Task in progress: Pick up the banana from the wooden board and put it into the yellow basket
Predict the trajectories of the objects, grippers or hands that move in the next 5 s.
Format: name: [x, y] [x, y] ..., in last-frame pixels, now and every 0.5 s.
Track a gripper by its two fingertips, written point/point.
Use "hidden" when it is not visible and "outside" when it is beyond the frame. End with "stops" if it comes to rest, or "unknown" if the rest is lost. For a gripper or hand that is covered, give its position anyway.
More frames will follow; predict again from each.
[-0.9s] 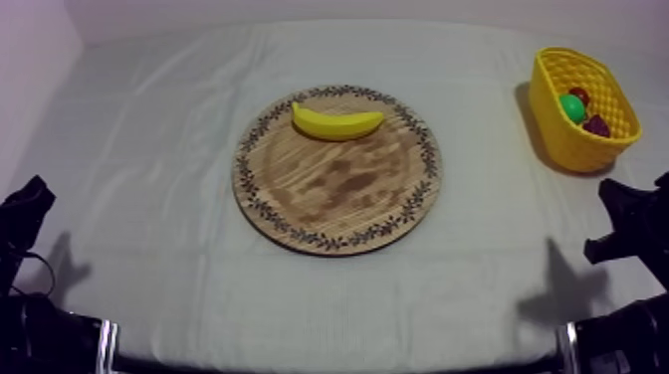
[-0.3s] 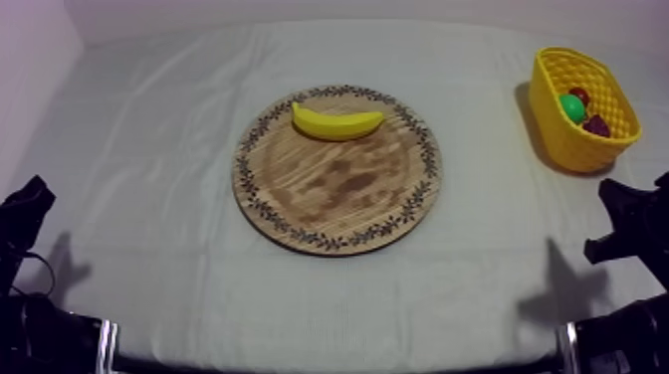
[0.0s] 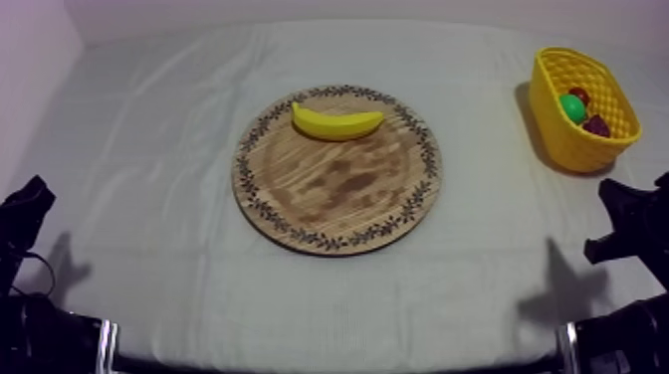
robot's right gripper: [611, 196]/[612, 196] [611, 196]/[611, 196] [614, 185]/[614, 185] [632, 98]/[633, 98] [583, 19]/[583, 19] [477, 26]/[478, 25] [392, 69]/[392, 68] [347, 77]/[354, 60] [338, 107]/[360, 52] [335, 125]/[355, 75] [335, 141]/[352, 97]

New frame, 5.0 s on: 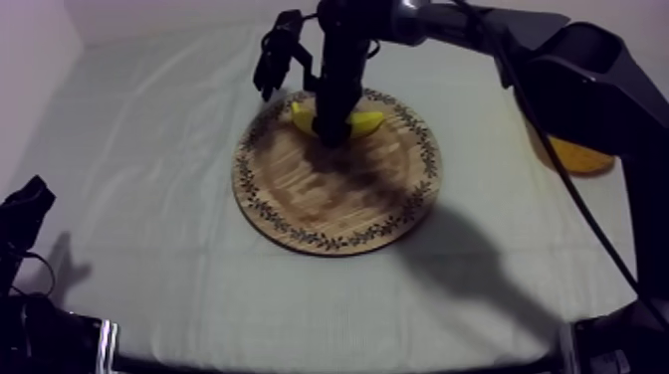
yellow banana: [338, 124] [344, 117] [358, 64] hidden [533, 3] [555, 49] hidden hidden hidden hidden hidden
robot's right gripper: [335, 141]/[352, 97] [346, 134]/[354, 114] [362, 80]/[371, 61] outside outside [572, 35]/[592, 32] [571, 51]/[613, 44] [585, 9]/[617, 7] [624, 41]/[627, 40] [617, 150]/[617, 149] [601, 207]/[602, 206]

